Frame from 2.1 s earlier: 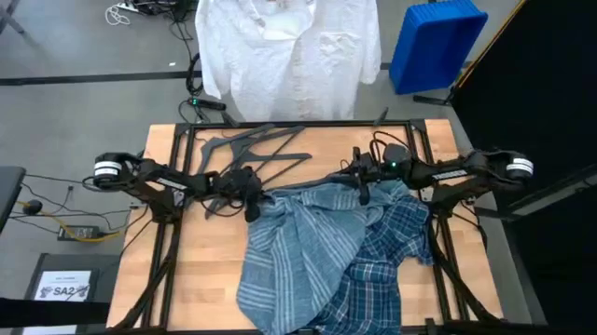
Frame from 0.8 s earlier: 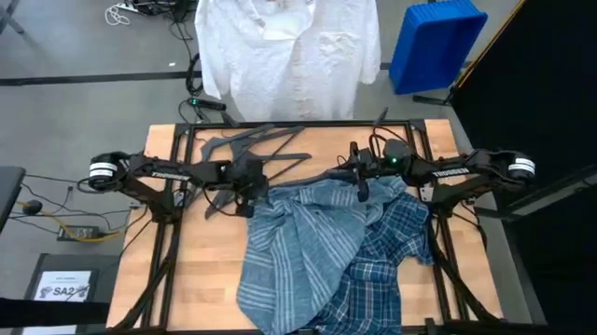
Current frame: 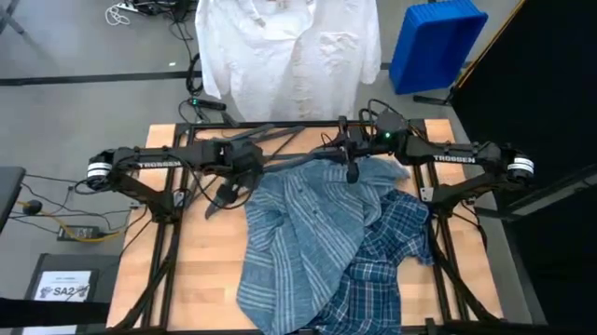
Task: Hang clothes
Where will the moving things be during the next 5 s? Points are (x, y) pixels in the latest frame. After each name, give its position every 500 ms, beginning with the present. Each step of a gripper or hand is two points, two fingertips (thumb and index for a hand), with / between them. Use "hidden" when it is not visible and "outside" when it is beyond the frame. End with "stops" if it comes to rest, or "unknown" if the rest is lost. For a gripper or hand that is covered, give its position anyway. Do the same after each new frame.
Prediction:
light blue striped shirt: (308, 230) (307, 223) (306, 218) (304, 220) (301, 229) (300, 235) (298, 239) stops
black clothes hanger: (325, 164) (320, 152) (316, 145) (315, 150) (315, 166) (316, 176) (317, 181) stops
left gripper: (260, 179)/(261, 175) (247, 176)/(248, 173) (238, 171)/(240, 167) (241, 174)/(243, 170) (250, 181)/(252, 177) (254, 187)/(256, 183) (254, 193)/(256, 189) (255, 197)/(256, 193) stops
right gripper: (319, 149)/(319, 146) (317, 134)/(317, 131) (315, 125)/(315, 122) (313, 133)/(312, 129) (315, 155)/(314, 151) (316, 168)/(315, 163) (315, 176)/(314, 169) (315, 183)/(314, 174) (318, 185)/(317, 173) (322, 187)/(320, 173) (324, 188)/(322, 172)

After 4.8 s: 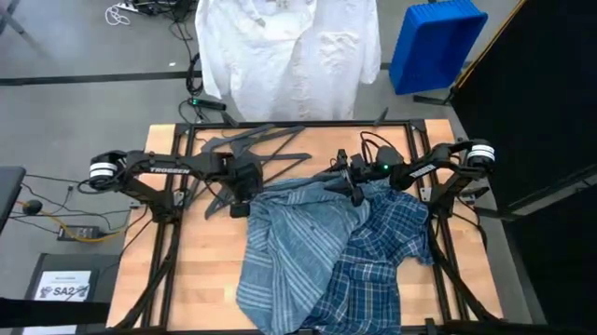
left gripper: (259, 195)/(260, 192) (259, 195)/(260, 192) (259, 195)/(260, 192) (258, 195)/(259, 192) (258, 194)/(259, 190) (257, 191)/(258, 187) (252, 194)/(252, 188) (247, 201)/(246, 192) (256, 203)/(251, 193) (264, 197)/(260, 190) (273, 185)/(271, 179)
right gripper: (324, 188)/(322, 172) (324, 188)/(323, 171) (324, 188)/(325, 170) (322, 187)/(322, 172) (316, 184)/(316, 176) (315, 183)/(315, 179) (315, 186)/(315, 182) (314, 186)/(314, 182) (314, 186)/(314, 182) (314, 184)/(314, 181) (307, 177)/(307, 174)

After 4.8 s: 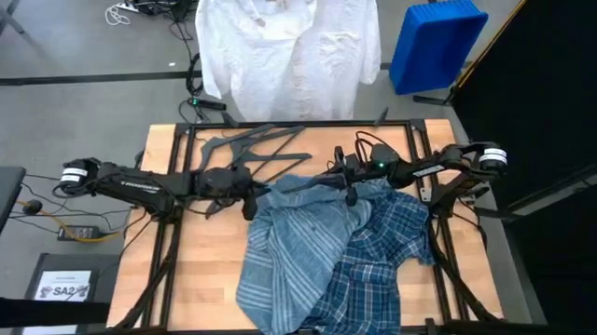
light blue striped shirt: (298, 242) (294, 235) (291, 225) (285, 207) (297, 208) (296, 210) (296, 212) stops
black clothes hanger: (317, 187) (309, 174) (304, 159) (301, 137) (314, 136) (313, 139) (312, 142) (311, 145) stops
left gripper: (271, 191)/(269, 185) (278, 175)/(275, 170) (278, 166)/(276, 156) (257, 136)/(252, 116) (239, 152)/(237, 139) (242, 156)/(239, 144) (245, 161)/(241, 149) (254, 164)/(250, 151) (270, 161)/(268, 146) (281, 157)/(279, 144) (284, 156)/(283, 147)
right gripper: (313, 181)/(313, 178) (298, 171)/(298, 168) (285, 154)/(285, 150) (285, 127)/(285, 122) (304, 125)/(304, 120) (305, 130)/(305, 125) (306, 135)/(306, 131) (305, 140)/(305, 136) stops

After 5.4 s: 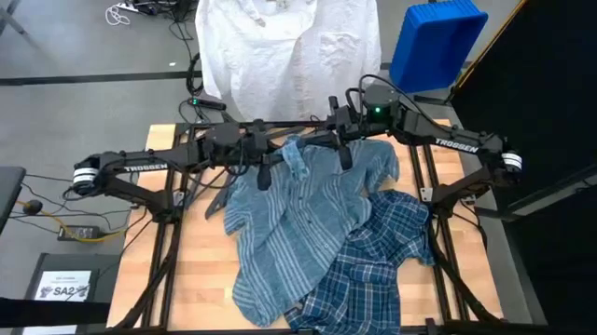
light blue striped shirt: (298, 216) (295, 188) (291, 160) (290, 118) (298, 74) (313, 69) (307, 68) (293, 63) (285, 68) (283, 79) (283, 83)
black clothes hanger: (310, 149) (302, 114) (294, 79) (283, 40) (280, 14) (304, 28) (307, 18) (296, 5) (291, 10) (290, 24) (291, 31)
left gripper: (285, 155)/(285, 151) (270, 129)/(268, 123) (254, 103)/(252, 96) (236, 71)/(233, 64) (220, 51)/(216, 44) (242, 52)/(239, 44) (259, 33)/(256, 26) (256, 20)/(253, 14) (255, 26)/(252, 20) (257, 42)/(256, 36) (258, 47)/(256, 42)
right gripper: (302, 142)/(302, 139) (327, 126)/(328, 117) (352, 109)/(354, 94) (333, 123)/(333, 107) (306, 114)/(306, 100) (337, 86)/(338, 70) (338, 95)/(340, 77) (320, 108)/(320, 94) (318, 104)/(318, 94) (329, 73)/(332, 64) (340, 59)/(343, 50)
hand on the left: outside outside outside outside outside outside (229, 312)/(211, 288) (225, 315)/(208, 291) (223, 322)/(206, 298) (227, 331)/(211, 307) outside
hand on the right: outside outside outside outside (385, 326)/(395, 310) (382, 320)/(398, 300) (379, 321)/(393, 306) outside outside outside (420, 330)/(453, 327)

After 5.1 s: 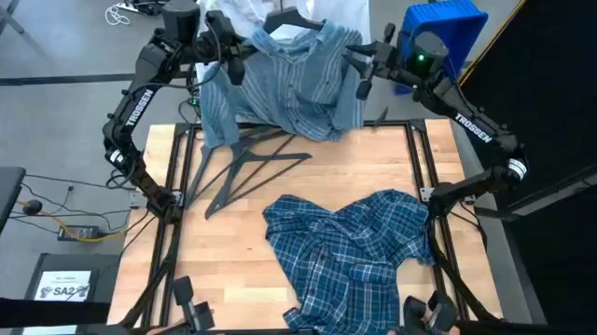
light blue striped shirt: (283, 84) (285, 87) (285, 94) (292, 99) (298, 103) (297, 103) (294, 100) stops
black clothes hanger: (291, 33) (292, 37) (294, 48) (297, 53) (300, 57) (297, 58) (293, 58) (292, 52) (290, 47) (287, 47) (283, 46)
left gripper: (258, 48)/(257, 43) (258, 51)/(257, 46) (260, 60)/(256, 52) (263, 63)/(258, 54) (266, 66)/(261, 56) (265, 62)/(262, 49) (263, 56)/(263, 40) (266, 61)/(263, 47) (270, 66)/(264, 55) (275, 75)/(266, 66) (278, 79)/(270, 71)
right gripper: (342, 56)/(345, 47) (343, 57)/(348, 45) (356, 51)/(363, 34) (355, 62)/(359, 47) (354, 72)/(356, 59) (350, 77)/(353, 64) (345, 80)/(350, 68) (345, 76)/(350, 64) (346, 72)/(350, 60) (345, 70)/(349, 59) (341, 66)/(345, 55)
hand on the right: (420, 330)/(453, 327) (429, 328)/(457, 322) (429, 324)/(440, 313) outside outside outside outside outside outside outside outside

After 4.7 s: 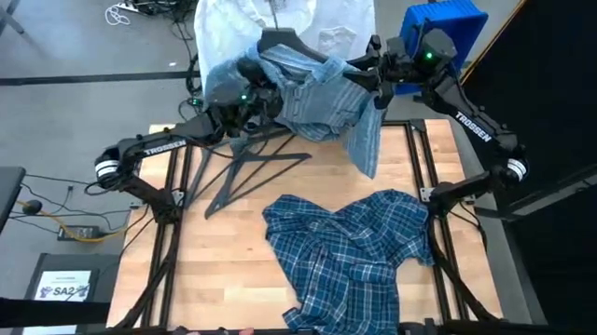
light blue striped shirt: (297, 100) (295, 94) (287, 80) (289, 107) (291, 134) (294, 157) (298, 166) (298, 170) stops
black clothes hanger: (284, 56) (283, 40) (276, 20) (275, 62) (275, 103) (276, 146) (285, 187) (288, 192) (293, 195) stops
left gripper: (280, 86)/(271, 76) (277, 75)/(270, 68) (270, 58)/(264, 50) (274, 95)/(270, 88) (279, 133)/(276, 126) (283, 169)/(282, 163) (285, 197)/(285, 190) (288, 205)/(288, 198) (294, 210)/(294, 205) stops
right gripper: (342, 73)/(346, 62) (340, 61)/(344, 50) (337, 40)/(338, 31) (330, 84)/(333, 75) (323, 128)/(329, 119) (320, 168)/(326, 159) (324, 181)/(324, 172) (312, 161)/(313, 154) (290, 163)/(289, 161) (298, 166)/(297, 164) (306, 156)/(304, 154)
hand on the left: (252, 330)/(194, 333) (239, 321)/(187, 328) (229, 315)/(177, 327) outside outside outside outside outside outside outside outside

